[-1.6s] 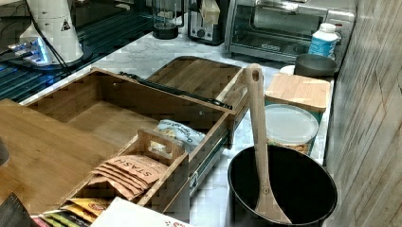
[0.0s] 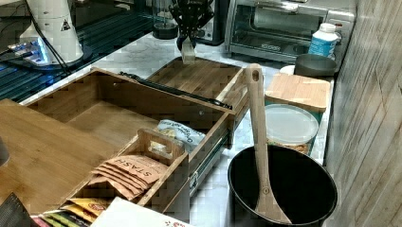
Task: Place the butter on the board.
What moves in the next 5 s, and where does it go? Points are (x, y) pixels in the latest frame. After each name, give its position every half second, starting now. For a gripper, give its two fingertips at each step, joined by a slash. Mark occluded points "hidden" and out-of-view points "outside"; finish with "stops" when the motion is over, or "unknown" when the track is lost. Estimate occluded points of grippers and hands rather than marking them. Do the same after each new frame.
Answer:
stick of butter: (188, 51) (193, 54) (197, 58) (197, 62) stops
black robot gripper: (180, 50)/(194, 48) (186, 54)/(199, 51) (189, 57)/(203, 55) (189, 61)/(204, 59) (188, 62)/(207, 61) (184, 60)/(212, 60) stops

